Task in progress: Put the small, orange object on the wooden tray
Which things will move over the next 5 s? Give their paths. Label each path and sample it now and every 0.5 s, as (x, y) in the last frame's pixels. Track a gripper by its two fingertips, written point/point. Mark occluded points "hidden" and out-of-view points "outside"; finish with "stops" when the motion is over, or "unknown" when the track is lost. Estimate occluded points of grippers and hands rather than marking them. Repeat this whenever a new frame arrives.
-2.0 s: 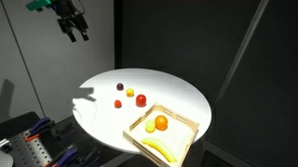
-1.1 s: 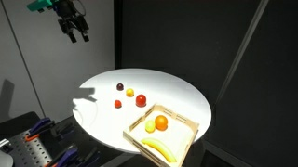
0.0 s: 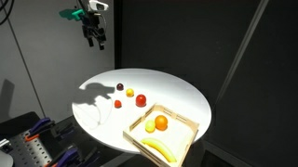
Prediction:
gripper: (102, 50)/(92, 47) (109, 58)/(100, 54) (115, 65)/(107, 61) (119, 74)/(111, 70) (121, 80)/(114, 75) (122, 80)/(114, 75) (121, 80)/(114, 76) (120, 85)/(113, 80) (121, 94)/(114, 88) (121, 100)/(114, 94) (121, 101)/(114, 95)

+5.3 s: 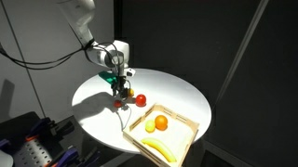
small red-orange fruit: (118, 104) (118, 104) (118, 104) (118, 104) (117, 101) (117, 97) (121, 91) (128, 89) (136, 90) (143, 94) (148, 99)
gripper: (122, 102)/(115, 97) (122, 104)/(115, 99) (123, 105)/(116, 100) (123, 106)/(117, 102) (121, 105)/(118, 102) (120, 98)/(117, 95) (124, 92)/(121, 90) (131, 90)/(128, 86) (139, 93)/(136, 89) (146, 97)/(144, 92) (150, 102)/(149, 97)

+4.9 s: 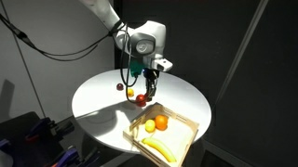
small red-orange fruit: (148, 97) (149, 104) (150, 111) (150, 116) stops
gripper: (149, 100)/(148, 96) (152, 106)/(151, 101) (152, 109)/(152, 102) (150, 108)/(149, 98) (138, 102)/(134, 93) (133, 98)/(126, 92) (129, 95)/(121, 88) (125, 92)/(117, 86) (121, 90)/(113, 84) (116, 85)/(108, 79) (112, 79)/(105, 74)

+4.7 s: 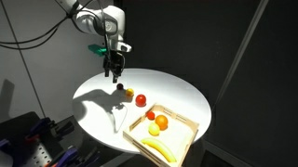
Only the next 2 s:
gripper: (114, 83)/(107, 77) (111, 78)/(103, 73) (109, 74)/(101, 69) stops

